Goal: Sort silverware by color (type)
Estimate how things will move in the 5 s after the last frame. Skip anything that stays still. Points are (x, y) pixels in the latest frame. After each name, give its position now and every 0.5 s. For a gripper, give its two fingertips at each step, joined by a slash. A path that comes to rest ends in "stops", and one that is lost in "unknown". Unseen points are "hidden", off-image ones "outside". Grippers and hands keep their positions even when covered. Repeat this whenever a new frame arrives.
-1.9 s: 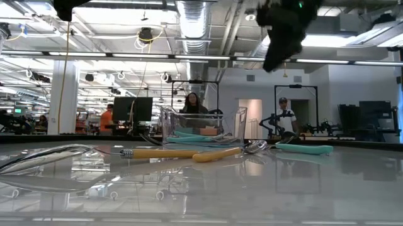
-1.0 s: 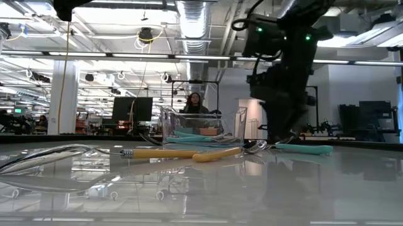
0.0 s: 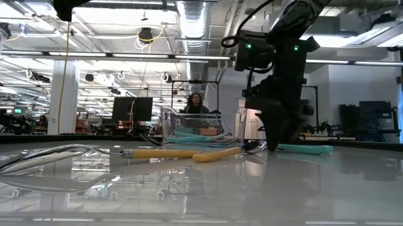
teal-handled spoon: (291, 148) (292, 148) (303, 144) (281, 135) (248, 121) (222, 110) (198, 100) (180, 79) (170, 53) (173, 51) (183, 64)
robot's right gripper: (278, 159)/(287, 156) (283, 158)/(285, 157) (286, 148)/(288, 148) (268, 137)/(270, 136) (231, 120)/(234, 120) (209, 104)/(211, 106) (184, 94)/(187, 96) (170, 73)/(172, 76) (162, 41)/(164, 43) (166, 39)/(168, 41) (176, 54)/(178, 56)

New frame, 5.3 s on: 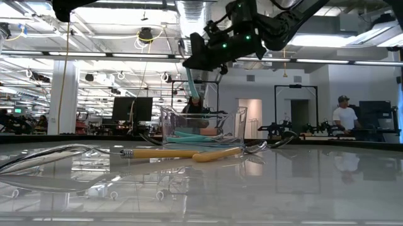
teal-handled spoon: (189, 72) (195, 82) (196, 83) (197, 85) (199, 87) (199, 88) (199, 97) (197, 102) (197, 104) (203, 114) (208, 123)
robot's right gripper: (183, 64)/(185, 65) (189, 76)/(191, 77) (190, 75)/(192, 76) (192, 80)/(194, 80) (193, 82)/(194, 83) (193, 84)/(195, 85) (194, 85)/(196, 85) (190, 104)/(192, 104) (191, 96)/(192, 96) (198, 112)/(199, 111) (202, 121)/(203, 121)

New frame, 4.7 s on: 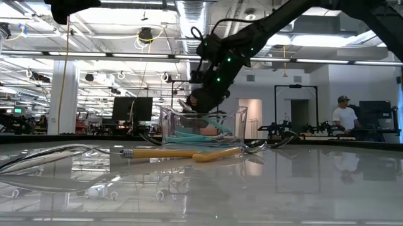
teal-handled spoon: (205, 117) (210, 126) (211, 127) (211, 129) (210, 138) stops
robot's right gripper: (199, 117)/(200, 116) (204, 127)/(205, 126) (205, 128)/(207, 127) (204, 128)/(207, 126) (200, 125)/(205, 122) (190, 95)/(195, 94) (211, 33)/(214, 35) (270, 15)/(273, 19) (278, 37)/(280, 42) (271, 53)/(274, 57) (278, 39)/(281, 44)

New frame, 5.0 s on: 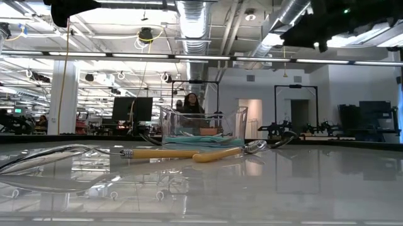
robot's left gripper: (101, 6)/outside (101, 7)/outside (101, 7)/outside (101, 7)/outside (101, 9)/outside (101, 10)/outside (102, 15)/(102, 3) (102, 8)/outside (105, 17)/(104, 6) (108, 19)/(106, 7) (107, 22)/(106, 10)
robot's right gripper: (278, 39)/(281, 44) (292, 33)/(294, 39) (297, 35)/(299, 43) (299, 22)/(300, 30) (298, 26)/(297, 35) (292, 45)/(291, 56) (276, 56)/(276, 67) (258, 52)/(260, 62) (235, 61)/(239, 67) (228, 84)/(234, 86) (245, 103)/(250, 102)

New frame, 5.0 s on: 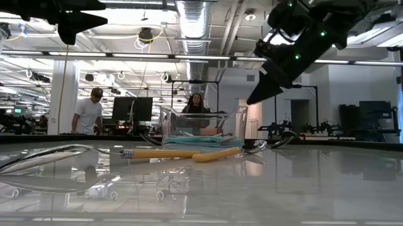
robot's right gripper: (245, 103)/(250, 102) (251, 116)/(256, 113) (248, 125)/(253, 121) (223, 91)/(217, 91) (211, 126)/(200, 117) (229, 132)/(208, 120) (235, 150)/(209, 134) (236, 153)/(210, 142) (236, 152)/(210, 143) (237, 153)/(212, 144) (240, 155)/(214, 147)

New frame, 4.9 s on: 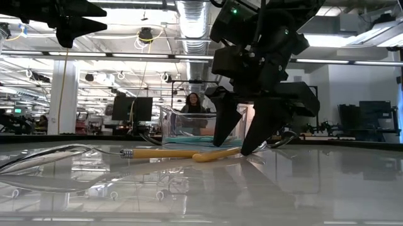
yellow-handled spoon: (230, 151) (230, 151) (228, 151) (224, 150) (231, 140) (241, 90) (247, 54) hidden hidden hidden hidden
yellow-handled spoon: (98, 156) (98, 156) (98, 156) (86, 155) (83, 154) stops
robot's right gripper: (240, 153)/(214, 145) (238, 157)/(215, 150) (240, 158)/(228, 155) (235, 156)/(232, 155) (238, 149)/(235, 149) (236, 93)/(234, 94) (273, 39)/(271, 43) outside/(364, 4) outside outside outside

